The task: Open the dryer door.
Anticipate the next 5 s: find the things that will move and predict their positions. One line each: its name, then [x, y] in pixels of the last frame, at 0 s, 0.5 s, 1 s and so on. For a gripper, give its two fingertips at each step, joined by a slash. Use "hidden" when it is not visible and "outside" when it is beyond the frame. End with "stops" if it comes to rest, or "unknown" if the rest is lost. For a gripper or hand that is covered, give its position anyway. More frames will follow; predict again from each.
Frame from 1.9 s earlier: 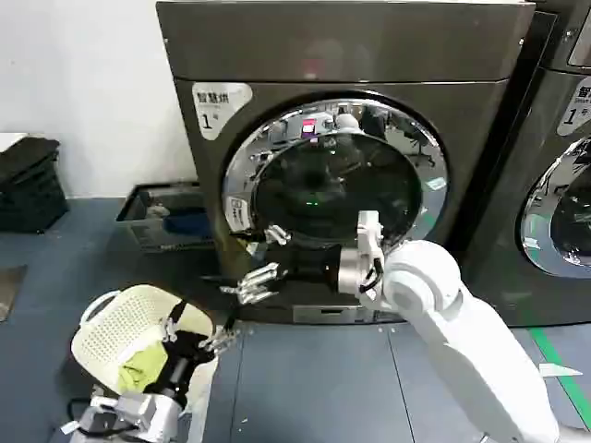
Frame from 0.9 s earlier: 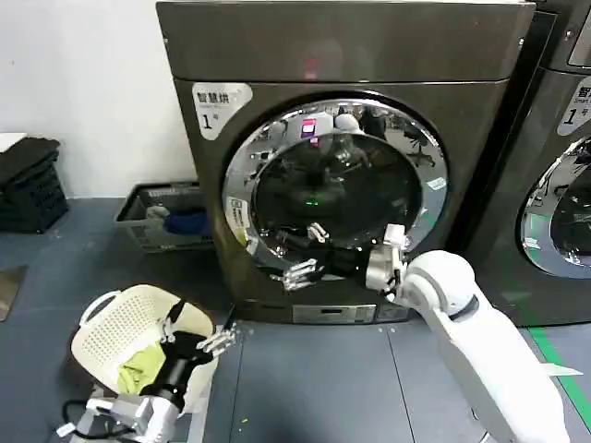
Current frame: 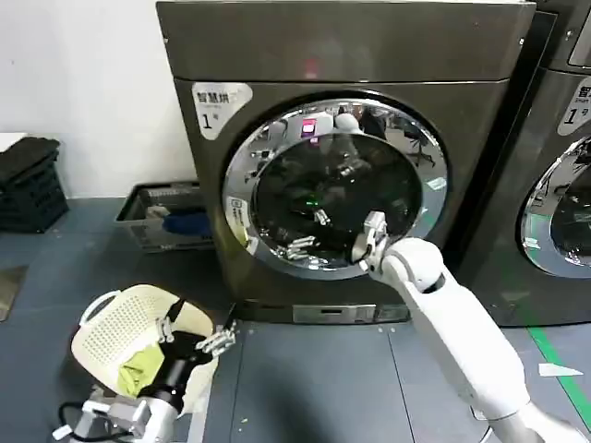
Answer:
round chrome and glass dryer door: [335, 188] [335, 188] [335, 188] [335, 188] [335, 188] [335, 188] [330, 194] [324, 202] [317, 209] [319, 215] [323, 221]
left gripper: [184, 297]/[235, 303] [184, 297]/[235, 303] [184, 297]/[235, 303] [184, 297]/[235, 303] [184, 297]/[235, 303] [184, 297]/[235, 303] [176, 292]/[226, 299] [165, 284]/[214, 294] [155, 277]/[203, 290] [134, 256]/[180, 271] [121, 234]/[166, 254]
right gripper: [289, 211]/[265, 241] [276, 210]/[251, 240] [265, 208]/[240, 236] [256, 207]/[231, 234] [249, 207]/[225, 235] [240, 210]/[215, 240] [235, 221]/[209, 254] [230, 233]/[204, 270] [226, 245]/[199, 287] [233, 255]/[206, 299] [243, 266]/[217, 313]

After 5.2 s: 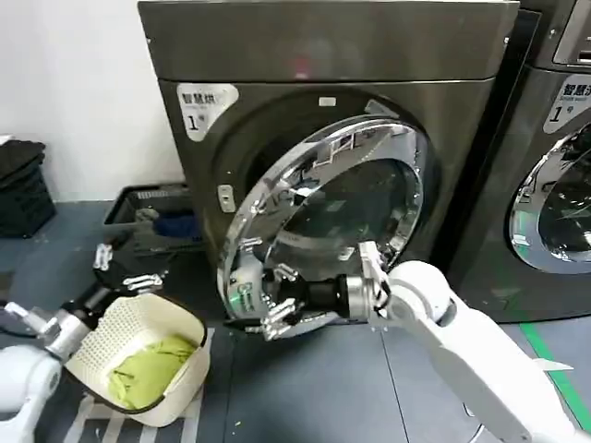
round chrome and glass dryer door: [325, 225] [337, 236] [347, 243] [362, 257] [396, 275] [432, 290] [461, 298] [497, 297] [535, 280] [551, 245] [550, 232]
left gripper: [133, 231]/[177, 255] [181, 234]/[216, 261] [255, 234]/[283, 274] [296, 239]/[322, 279] [318, 239]/[344, 279] [343, 243]/[370, 283] [375, 248]/[404, 289] [406, 246]/[436, 287] [427, 242]/[455, 282] [426, 239]/[452, 276] [417, 240]/[441, 275]
right gripper: [248, 272]/[223, 323] [272, 289]/[247, 348] [305, 283]/[282, 339] [390, 280]/[362, 327] [510, 280]/[477, 322] outside outside outside outside outside outside

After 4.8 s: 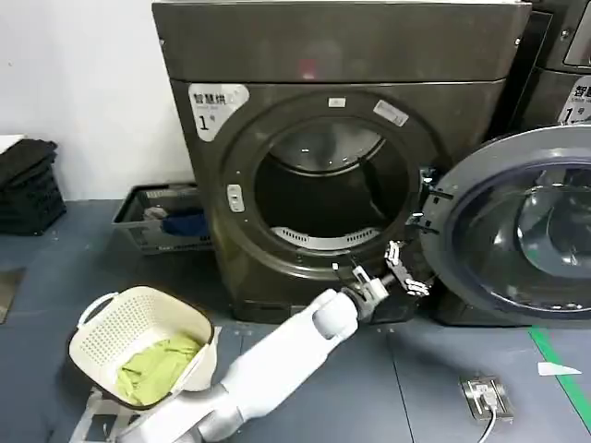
round chrome and glass dryer door: [549, 227] [553, 240] [555, 247] stops
left gripper: [416, 238]/[440, 273] [417, 242]/[442, 278] [415, 242]/[443, 278] [371, 241]/[406, 272] [271, 246]/[309, 270] [177, 262]/[217, 272] [143, 284]/[171, 285] [149, 302]/[167, 303] [157, 317]/[174, 319] [160, 326]/[175, 329] [156, 326]/[172, 329]

